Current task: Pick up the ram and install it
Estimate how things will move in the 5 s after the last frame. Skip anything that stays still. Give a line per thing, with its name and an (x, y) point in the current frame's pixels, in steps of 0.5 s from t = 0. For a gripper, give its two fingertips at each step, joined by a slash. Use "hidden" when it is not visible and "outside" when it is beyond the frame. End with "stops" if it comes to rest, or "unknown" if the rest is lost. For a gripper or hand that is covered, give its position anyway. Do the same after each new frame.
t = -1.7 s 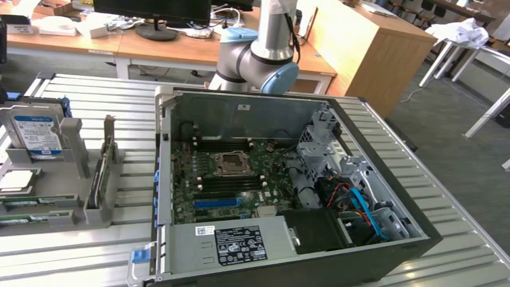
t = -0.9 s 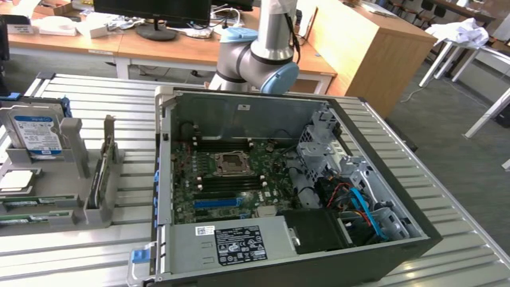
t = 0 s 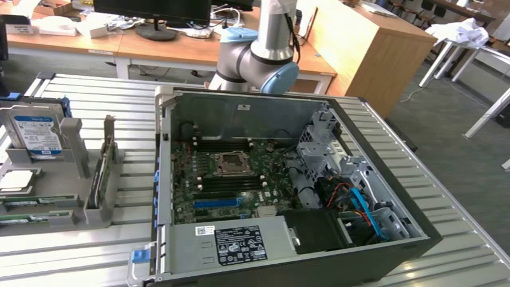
gripper: (1, 97)/outside outside outside outside outside outside (0, 115)/outside (3, 120)/outside (5, 125)/outside (7, 130)/outside (10, 136)/(3, 148)

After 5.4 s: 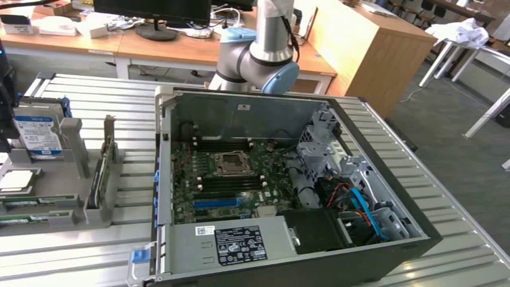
gripper: (12, 139)/(5, 151) (14, 143)/(7, 155) (16, 147)/(9, 159) (17, 151)/(11, 163) (19, 154)/(12, 166) (20, 157)/(14, 169) (20, 157)/(14, 169) (19, 159)/(12, 171) (16, 162)/(10, 175) (14, 166)/(7, 179) (12, 170)/(5, 183)

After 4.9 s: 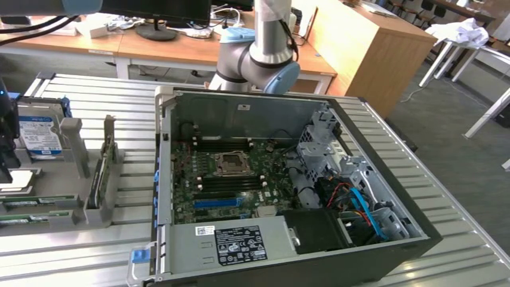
gripper: (12, 169)/(5, 182) (9, 174)/(2, 187) (7, 178)/outside (7, 178)/outside (8, 180)/(0, 194) (10, 184)/(2, 198) (10, 185)/(2, 199) (9, 187)/(1, 201) (10, 190)/(3, 204) (12, 194)/(5, 208) (14, 197)/(7, 211)

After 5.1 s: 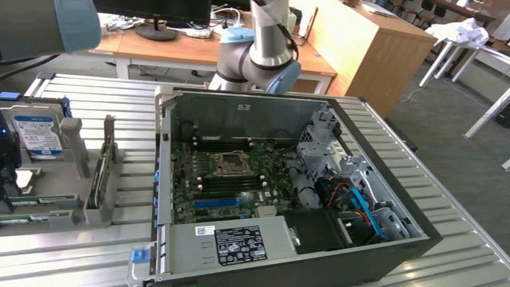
gripper: (14, 198)/(7, 212) (16, 201)/(9, 215) (18, 204)/(11, 218) (19, 206)/(12, 220) (19, 206)/(13, 220) (25, 206)/(19, 220) (31, 206)/(25, 220) (34, 206)/(28, 219) (34, 206)/(29, 220) (35, 208)/(30, 222) (36, 210)/(31, 224)

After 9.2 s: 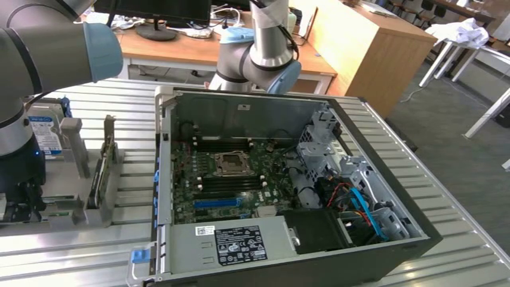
gripper: (38, 212)/(34, 221) (38, 211)/(34, 220) (38, 211)/(34, 220) (37, 215)/(36, 217) (36, 215)/(36, 216) (36, 215)/(36, 216) (36, 215)/(36, 216) (35, 214)/(35, 215) (34, 211)/(34, 212) (34, 210)/(33, 211) (32, 207)/(32, 207)

